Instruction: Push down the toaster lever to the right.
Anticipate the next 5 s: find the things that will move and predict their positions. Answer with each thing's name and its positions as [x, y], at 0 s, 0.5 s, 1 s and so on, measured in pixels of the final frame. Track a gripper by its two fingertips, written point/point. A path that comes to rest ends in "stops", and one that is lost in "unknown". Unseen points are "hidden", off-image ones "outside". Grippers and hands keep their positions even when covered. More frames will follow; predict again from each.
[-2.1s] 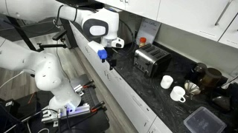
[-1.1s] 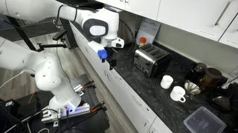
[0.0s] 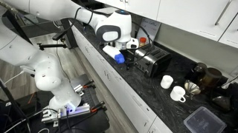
gripper: [128, 69]/[119, 63] [137, 69]/[129, 64] [142, 66]/[139, 64] [146, 64]/[146, 64] [148, 63]/[148, 63] [148, 65]/[148, 65] [147, 66]/[147, 66] [147, 68]/[147, 68] [146, 70]/[146, 70] [146, 69]/[146, 69] [145, 66]/[145, 66]

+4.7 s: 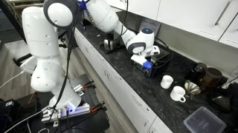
gripper: [146, 68]/[146, 68] [142, 64]/[142, 63] [132, 63]/[132, 63] [127, 65]/[127, 65] [132, 69]/[132, 69] [134, 72]/[131, 67] [136, 76]/[131, 67] [137, 75]/[132, 66] [137, 75]/[133, 66] [138, 75]/[133, 66] [141, 77]/[136, 69]

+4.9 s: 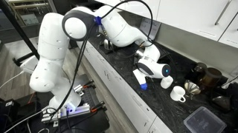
gripper: [140, 77]/[135, 68] [145, 76]/[140, 68] [146, 74]/[140, 67] [146, 75]/[140, 68] [148, 77]/[141, 70] [149, 77]/[143, 70] [150, 76]/[143, 69] [148, 76]/[142, 69] stops

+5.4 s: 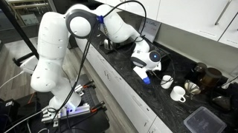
gripper: [148, 76]/[141, 69] [150, 76]/[143, 70] [151, 76]/[144, 70] [150, 76]/[143, 70] [149, 76]/[143, 71] [146, 75]/[144, 73] [146, 75]/[144, 74] [147, 75]/[145, 74] [147, 75]/[143, 74] [149, 76]/[141, 74] [150, 79]/[141, 77]

